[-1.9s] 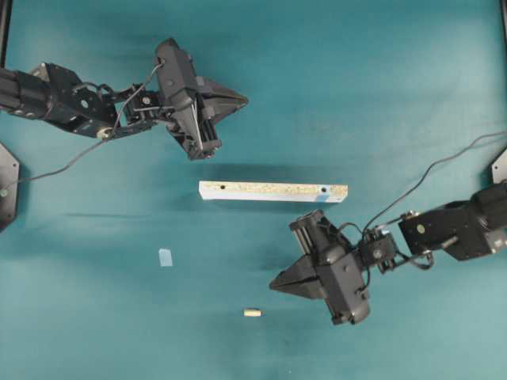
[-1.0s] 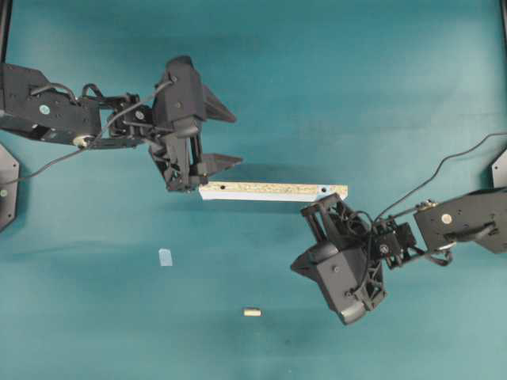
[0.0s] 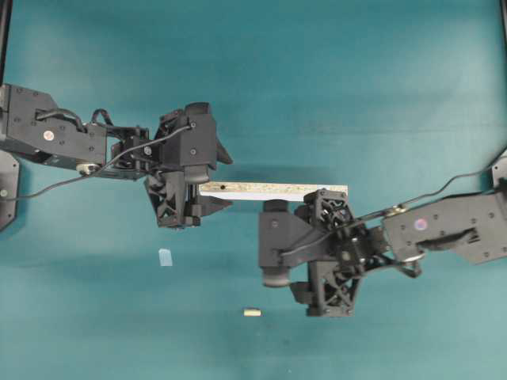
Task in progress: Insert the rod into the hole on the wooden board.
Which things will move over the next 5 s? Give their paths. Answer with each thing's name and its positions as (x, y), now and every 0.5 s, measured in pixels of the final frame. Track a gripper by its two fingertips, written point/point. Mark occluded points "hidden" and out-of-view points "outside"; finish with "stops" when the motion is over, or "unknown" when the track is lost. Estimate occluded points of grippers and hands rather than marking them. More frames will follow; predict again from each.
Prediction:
robot's left gripper: (233, 154)/(234, 208) (244, 161)/(245, 213) (249, 160)/(249, 212) (244, 160)/(245, 212) (244, 161)/(245, 213) (244, 161)/(244, 213) (244, 161)/(245, 213) (243, 162)/(243, 214) (243, 163)/(243, 214) (240, 167)/(239, 219) (240, 167)/(239, 219)
robot's right gripper: (281, 290)/(285, 239) (261, 295)/(270, 244) (248, 310)/(258, 260) (237, 322)/(248, 273) (225, 331)/(235, 283) (225, 339)/(233, 291) (226, 337)/(231, 289) (226, 337)/(231, 290) (227, 335)/(231, 294) (229, 330)/(232, 301) (233, 326)/(235, 297)

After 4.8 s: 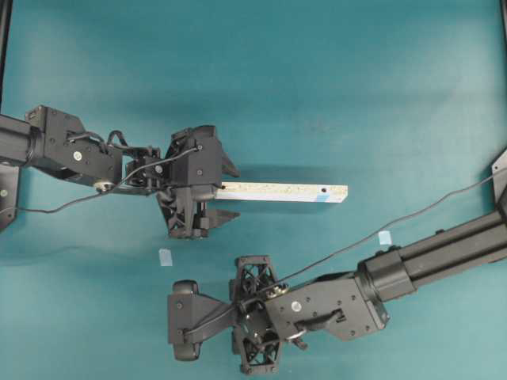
robot's left gripper: (240, 167)/(239, 219) (240, 167)/(239, 219) (240, 171)/(239, 223) (240, 172)/(239, 224) (240, 172)/(239, 224) (240, 173)/(239, 224) (242, 174)/(240, 225) (247, 172)/(247, 220) (249, 168)/(247, 213) (249, 167)/(248, 203) (248, 168)/(248, 196)
robot's right gripper: (230, 329)/(233, 299) (235, 318)/(237, 292) (235, 313)/(237, 296) (236, 310)/(238, 297) (234, 308)/(234, 302) (224, 299)/(225, 293) (226, 270)/(227, 264) (251, 253)/(251, 246) (255, 251)/(255, 245) (272, 226)/(272, 220) (289, 215)/(289, 210)

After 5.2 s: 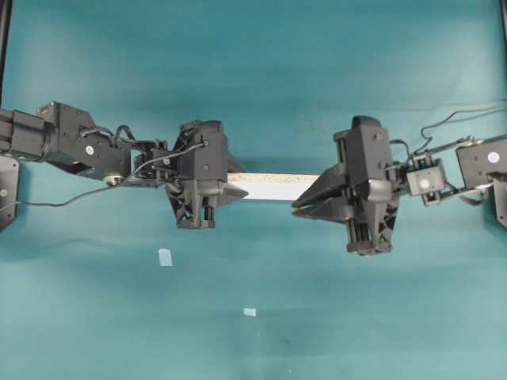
short wooden rod: (297, 209) (306, 198) (314, 185) (319, 183) (321, 181) (322, 179) (319, 182) (316, 185) (316, 187) (318, 186) (322, 186)
robot's left gripper: (248, 171)/(248, 194) (246, 179)/(245, 201) (246, 180)/(245, 200) stops
robot's right gripper: (294, 210)/(293, 205) (302, 195)/(302, 190) (313, 184)/(312, 179) (324, 183)/(324, 178) (316, 174)/(316, 169) (325, 177)/(324, 172) (319, 179)/(319, 174) (318, 184)/(317, 180) (316, 186)/(316, 181) (318, 187)/(318, 183) (330, 189)/(329, 184)

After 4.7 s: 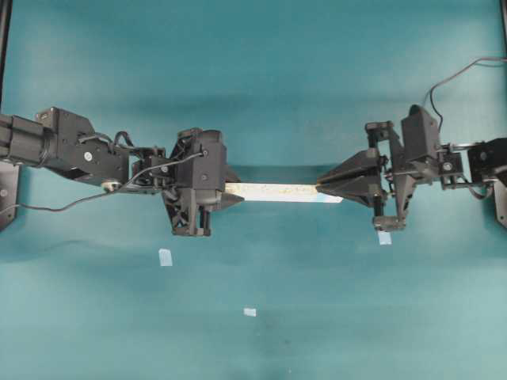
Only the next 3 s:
robot's right gripper: (322, 188)/(322, 183) (330, 193)/(330, 189) (332, 199)/(331, 194) (328, 200)/(328, 195) (330, 199)/(330, 194) (331, 201)/(331, 190) (325, 212)/(325, 174)

